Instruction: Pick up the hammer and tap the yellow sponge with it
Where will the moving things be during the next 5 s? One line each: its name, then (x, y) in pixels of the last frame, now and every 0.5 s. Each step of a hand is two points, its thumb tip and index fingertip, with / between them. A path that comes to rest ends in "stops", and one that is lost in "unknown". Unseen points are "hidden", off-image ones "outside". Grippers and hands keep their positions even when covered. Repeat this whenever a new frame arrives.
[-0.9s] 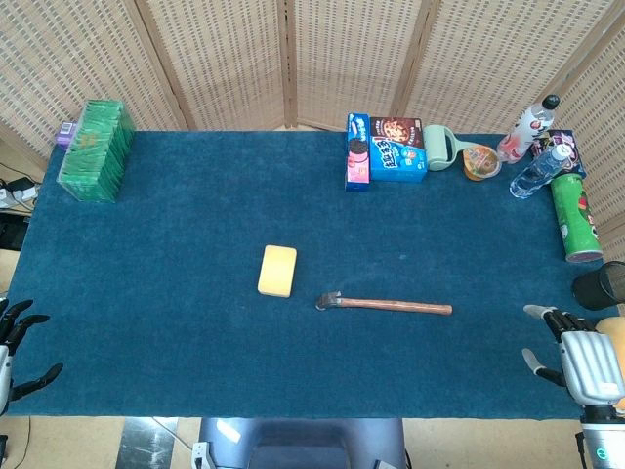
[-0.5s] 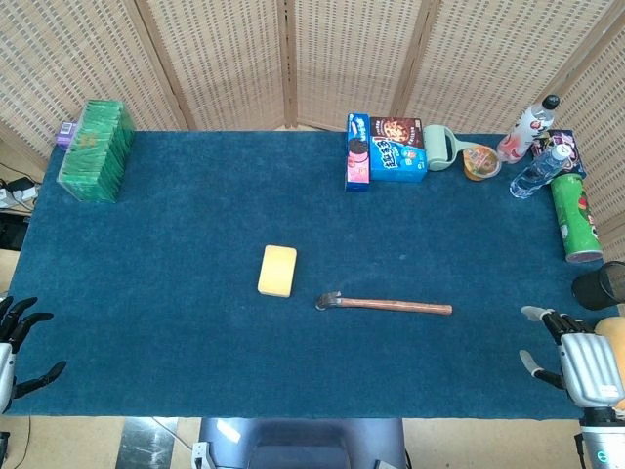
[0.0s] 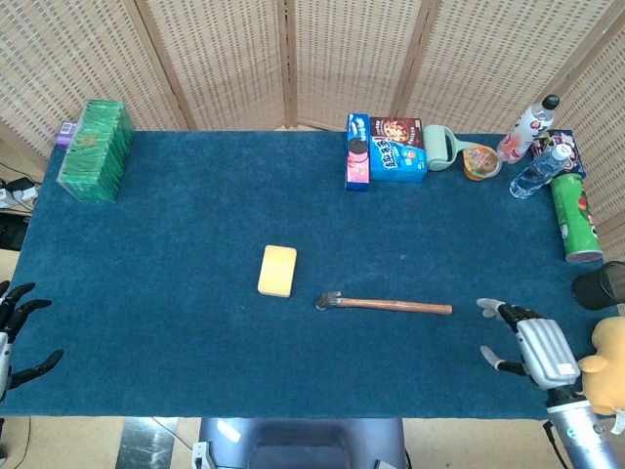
claw hammer with wooden handle: (383, 304) (383, 304) (383, 304) (383, 304) (383, 310) (375, 297) (329, 284) (313, 280) (321, 288) (298, 281) (305, 272)
left robot hand: (62, 352)/(51, 303) (59, 349)/(48, 300) (48, 345)/(36, 296) (33, 345)/(18, 297) (14, 349)/(0, 301) (8, 351)/(0, 303) (8, 353)/(0, 304) outside outside (11, 351)/(0, 303) (16, 350)/(0, 302)
right robot hand: (481, 348)/(478, 302) (417, 335)/(404, 287) (390, 323)/(378, 289) (383, 319)/(375, 292) (371, 315)/(372, 301) (356, 302)/(364, 291) (327, 291)/(341, 282) (311, 286)/(324, 277) (307, 293)/(317, 283) (296, 290)/(309, 278) (301, 281)/(316, 270)

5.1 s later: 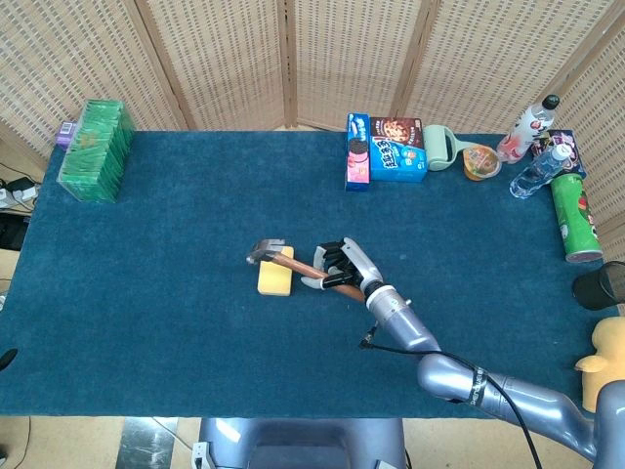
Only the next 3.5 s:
claw hammer with wooden handle: (307, 271) (313, 264) (324, 275) (354, 276) (355, 275) (386, 284) (392, 289) (394, 295)
left robot hand: (17, 350)/(0, 302) (17, 351)/(0, 302) (16, 351)/(0, 303) (20, 350)/(2, 302) (26, 350)/(10, 303) (33, 352)/(18, 304) (37, 352)/(22, 304) (40, 353)/(26, 304)
right robot hand: (302, 279)/(317, 269) (307, 272)/(322, 262) (317, 282)/(330, 273) (336, 280)/(346, 271) (336, 279)/(349, 269) (366, 289)/(376, 279) (380, 293)/(378, 254) (397, 285)/(393, 244)

